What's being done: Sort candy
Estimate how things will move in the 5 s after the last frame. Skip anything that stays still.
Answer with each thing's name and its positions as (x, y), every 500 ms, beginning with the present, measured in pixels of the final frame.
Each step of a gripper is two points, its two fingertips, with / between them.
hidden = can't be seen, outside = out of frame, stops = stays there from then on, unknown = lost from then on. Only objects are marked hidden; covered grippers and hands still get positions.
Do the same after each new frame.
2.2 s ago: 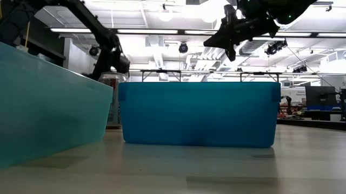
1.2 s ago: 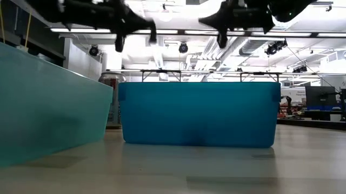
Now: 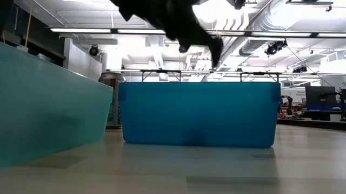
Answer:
small wrapped candy bar: (216, 52) (220, 80) hidden hidden hidden hidden hidden hidden hidden hidden hidden
robot's left gripper: (215, 42)/(215, 42) (216, 89)/(216, 89) (207, 101)/(203, 103) (185, 50)/(184, 44) outside outside outside outside outside outside outside
robot's right gripper: outside outside outside outside outside outside outside (200, 24)/(200, 24) (233, 76)/(234, 76) (258, 105)/(264, 106) (257, 123)/(266, 122)

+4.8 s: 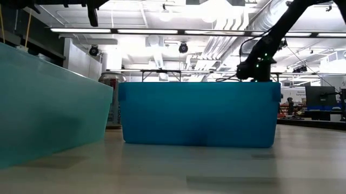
small wrapped candy: hidden hidden hidden hidden hidden hidden hidden (222, 44) (210, 26) (202, 14) (195, 15)
robot's left gripper: outside outside outside (123, 1)/(123, 1) (123, 3)/(123, 3) (123, 4)/(123, 4) (123, 4)/(123, 4) (123, 4)/(123, 4) outside stops
robot's right gripper: (255, 117)/(264, 117) (259, 126)/(266, 126) (253, 99)/(253, 99) (257, 91)/(259, 91) (258, 118)/(267, 118) (261, 128)/(268, 127) (259, 122)/(259, 122) (233, 72)/(233, 72) (204, 17)/(204, 17) outside (195, 50)/(195, 50)

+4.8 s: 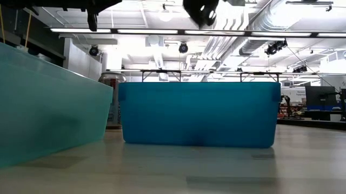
robot's left gripper: (123, 0)/(123, 0) (123, 1)/(123, 1) (123, 1)/(123, 1) (123, 3)/(123, 3) (123, 4)/(123, 4) (135, 28)/(135, 28) (95, 97)/(95, 97) (87, 108)/(87, 108) (88, 117)/(88, 117) (91, 121)/(91, 121) (87, 110)/(87, 110)
robot's right gripper: (186, 2)/(186, 2) (198, 107)/(198, 107) (199, 110)/(196, 111) (191, 49)/(187, 56) (212, 21)/(214, 33) (213, 21)/(215, 33) (217, 28)/(220, 40) stops

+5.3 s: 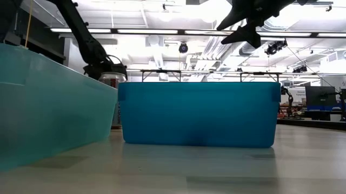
translucent mint green bin: (52, 106) (52, 106) (52, 106) (52, 106) (52, 106) (58, 109) (60, 109) stops
robot's left gripper: (88, 112)/(88, 112) (88, 120)/(88, 120) (89, 125)/(89, 125) (90, 124)/(90, 124) (86, 108)/(86, 108) (86, 113)/(86, 113) (87, 115)/(87, 115) (99, 123)/(99, 123) (107, 122)/(107, 122) (111, 95)/(111, 95) (99, 99)/(99, 99)
robot's right gripper: (217, 31)/(221, 43) (217, 31)/(222, 43) (218, 28)/(222, 42) (218, 28)/(222, 42) (218, 29)/(222, 42) (218, 31)/(223, 44) (218, 29)/(223, 43) (220, 25)/(224, 40) (220, 25)/(224, 40) (219, 27)/(223, 42) (217, 31)/(224, 45)

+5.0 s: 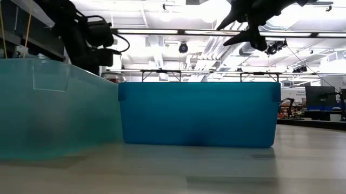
dark wrapped candy bar: hidden hidden hidden hidden hidden hidden hidden hidden hidden (131, 46) (162, 44)
robot's left gripper: (99, 99)/(99, 99) (103, 108)/(97, 111) (104, 120)/(94, 123) (102, 126)/(95, 128) (92, 122)/(88, 123) (94, 111)/(94, 111) (100, 112)/(96, 113) (98, 120)/(88, 121) (95, 125)/(92, 125) (117, 73)/(117, 73) (157, 18)/(157, 18)

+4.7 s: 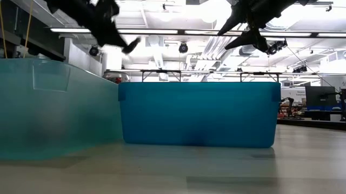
dark wrapped candy bar: (131, 46) (182, 43) hidden hidden hidden hidden hidden hidden hidden hidden hidden
robot's left gripper: (128, 50)/(128, 50) (178, 19)/(178, 19) (201, 88)/(201, 88) (203, 117)/(203, 118) (200, 88)/(197, 87) (172, 24)/(172, 20) (137, 3)/(137, 3) (120, 3)/(120, 3) (109, 8)/(109, 8) (99, 8)/(99, 8) (95, 3)/(95, 3)
robot's right gripper: (218, 37)/(225, 49) (220, 23)/(225, 37) (229, 22)/(234, 36) (230, 24)/(235, 37) (230, 24)/(235, 37) (232, 21)/(237, 34) (232, 21)/(237, 34) (232, 21)/(237, 34) (232, 21)/(237, 34) (232, 21)/(237, 34) (241, 17)/(245, 31)

